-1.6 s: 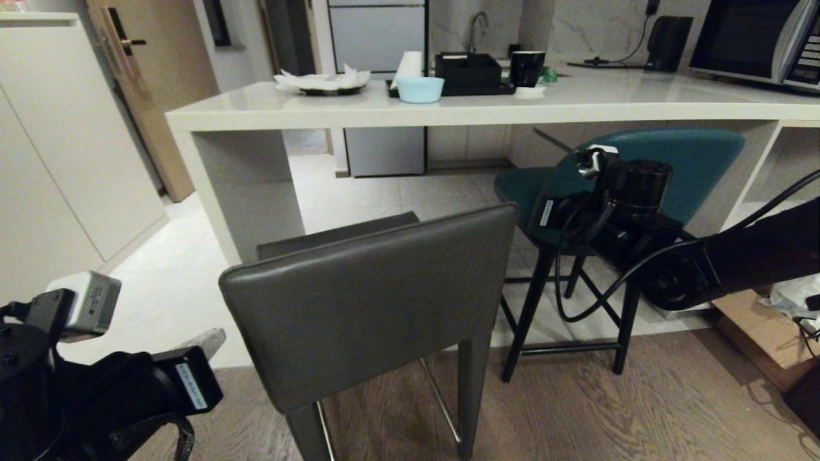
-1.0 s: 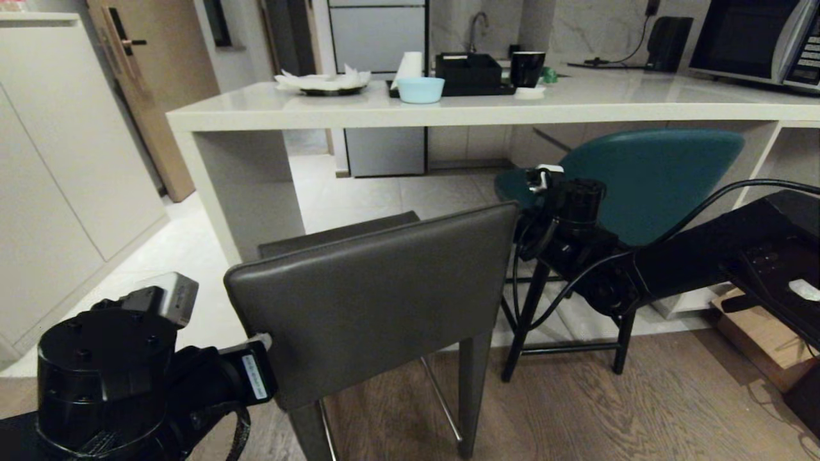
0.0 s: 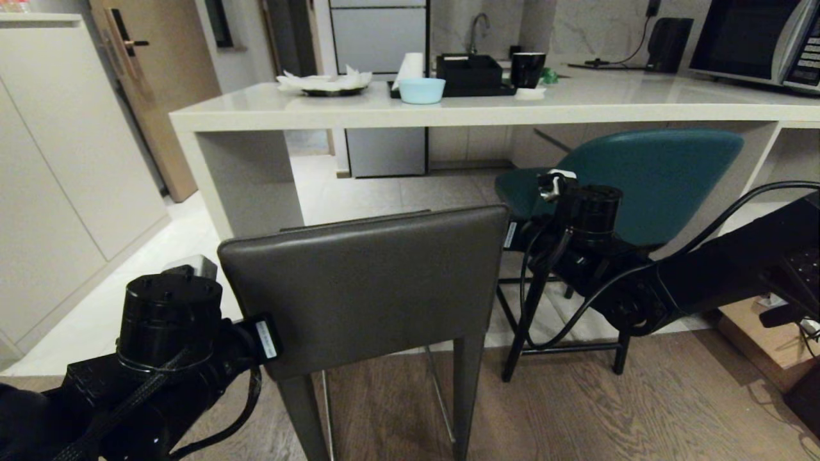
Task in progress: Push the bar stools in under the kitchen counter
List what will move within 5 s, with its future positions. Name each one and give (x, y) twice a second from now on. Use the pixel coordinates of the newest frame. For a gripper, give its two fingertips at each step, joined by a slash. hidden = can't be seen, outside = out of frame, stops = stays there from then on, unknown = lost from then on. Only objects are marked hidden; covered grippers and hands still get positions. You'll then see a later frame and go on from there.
grey leather bar stool: (366, 319) (366, 314) (365, 309) (357, 306) (356, 306) (356, 306) (356, 306) (356, 308) (355, 315) stops
robot's left gripper: (266, 311)/(268, 311) (279, 297)/(281, 297) (262, 292)/(264, 291) (264, 271)/(266, 271) (261, 283)/(263, 282) (249, 286)/(251, 286) (258, 281)/(260, 281) (269, 280)/(271, 280) stops
robot's right gripper: (505, 210)/(506, 210) (507, 214)/(507, 214) (504, 215)/(505, 215) (504, 222)/(505, 222) (524, 236)/(525, 236) (495, 266)/(496, 265) (458, 256)/(460, 256) (456, 259)/(457, 259) (454, 262)/(455, 262) (454, 264)/(456, 264) (457, 268)/(458, 268)

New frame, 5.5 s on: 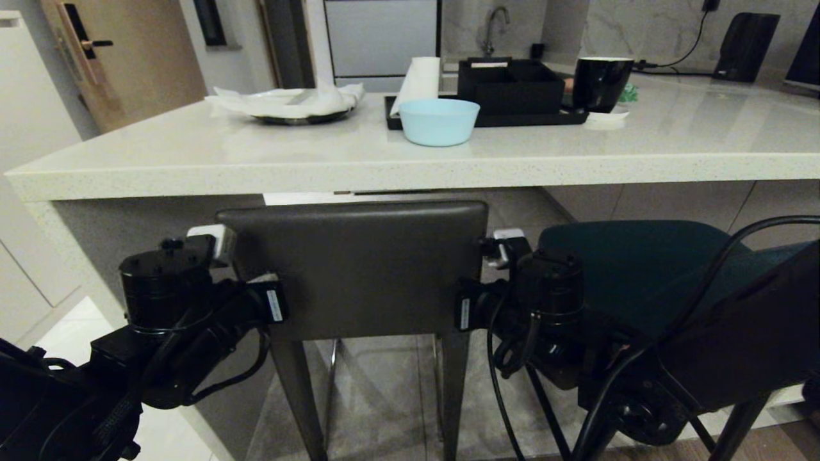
grey leather bar stool: (356, 314) (356, 314) (356, 314) (356, 314) (356, 314) (356, 314) (356, 314) (358, 309) (360, 301) (362, 292) (363, 291)
robot's left gripper: (275, 271)/(277, 271) (266, 293)/(268, 293) (192, 300)/(195, 300) (6, 315)/(10, 315) outside outside outside outside stops
robot's right gripper: (460, 271)/(461, 271) (467, 275)/(468, 275) (557, 264)/(559, 264) (772, 277)/(774, 277) outside outside outside outside stops

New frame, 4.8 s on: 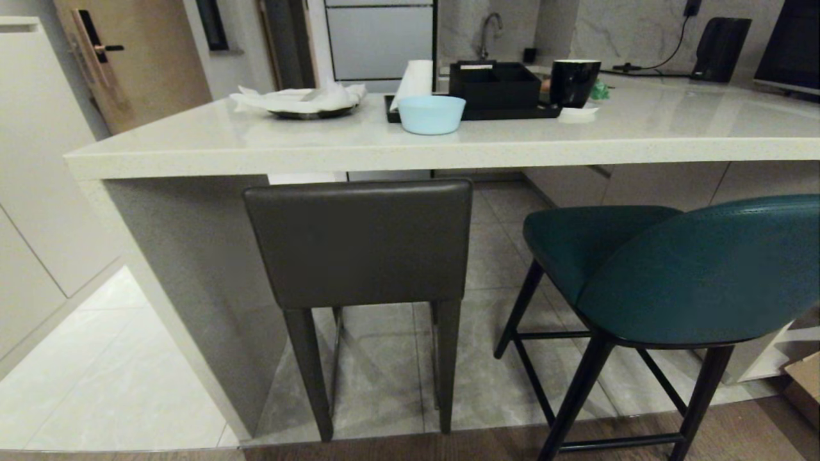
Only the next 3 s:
grey leather bar stool: (363, 291) (361, 291) (333, 291) (307, 291) (299, 291) stops

